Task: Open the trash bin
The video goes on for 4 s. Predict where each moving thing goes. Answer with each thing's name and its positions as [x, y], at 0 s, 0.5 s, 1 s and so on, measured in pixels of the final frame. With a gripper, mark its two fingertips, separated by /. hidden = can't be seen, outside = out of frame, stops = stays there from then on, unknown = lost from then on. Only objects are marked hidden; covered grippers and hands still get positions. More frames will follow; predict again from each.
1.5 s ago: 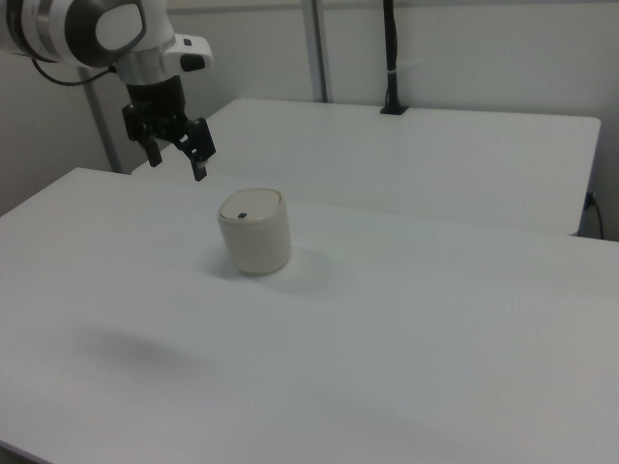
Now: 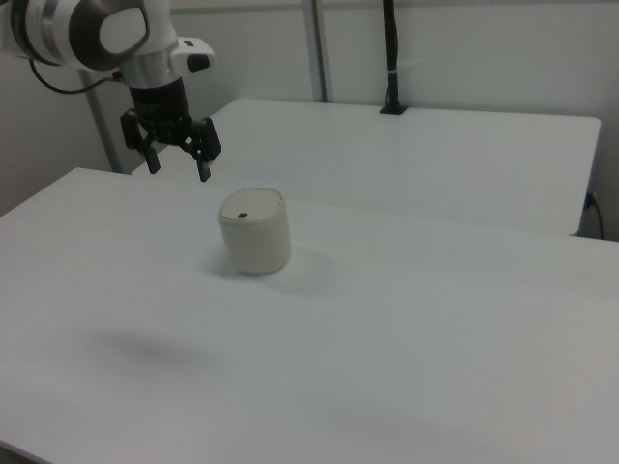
small cream trash bin: [255, 231] [255, 231] [255, 231] [255, 231] [255, 231] [256, 225] [256, 218] stops
gripper: [205, 178]/[159, 172] [216, 181]/[201, 179] [238, 176]/[237, 176] [240, 201]/[239, 201] [245, 212]/[245, 212] [248, 205]/[242, 203] [240, 187]/[210, 176] [210, 182]/[177, 170] [205, 179]/[168, 169]

